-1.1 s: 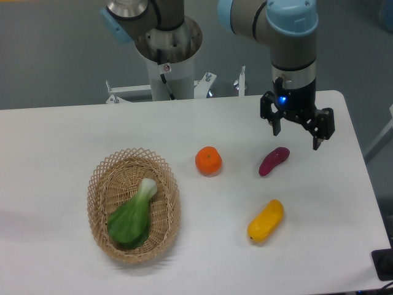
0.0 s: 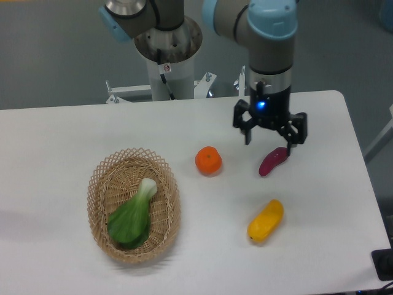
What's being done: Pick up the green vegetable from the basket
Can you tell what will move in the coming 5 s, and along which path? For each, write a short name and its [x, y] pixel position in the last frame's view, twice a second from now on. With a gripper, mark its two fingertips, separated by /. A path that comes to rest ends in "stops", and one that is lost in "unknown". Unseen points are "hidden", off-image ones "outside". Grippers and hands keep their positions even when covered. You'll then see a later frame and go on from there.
green bok choy: [131, 217] [131, 217] [131, 217] [131, 217] [131, 217] [131, 217] [131, 218] [130, 219] [148, 220] [192, 214] [252, 203]
gripper: [290, 151]/[252, 141] [249, 169]/[208, 163] [204, 181]/[166, 172] [164, 183]/[133, 169] [156, 194]/[128, 179] [159, 197]/[132, 183] [157, 198]/[131, 186] [149, 197]/[139, 192] [160, 196]/[151, 192] [209, 196]/[199, 192] [271, 178]/[260, 174]

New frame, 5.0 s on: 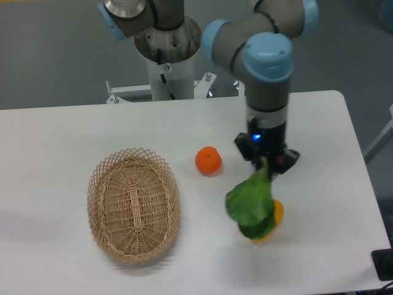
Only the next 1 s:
green bok choy: [252, 203] [278, 201] [285, 200]
gripper: [271, 178]/[260, 174] [300, 176]/[289, 172] [302, 177]/[290, 172]

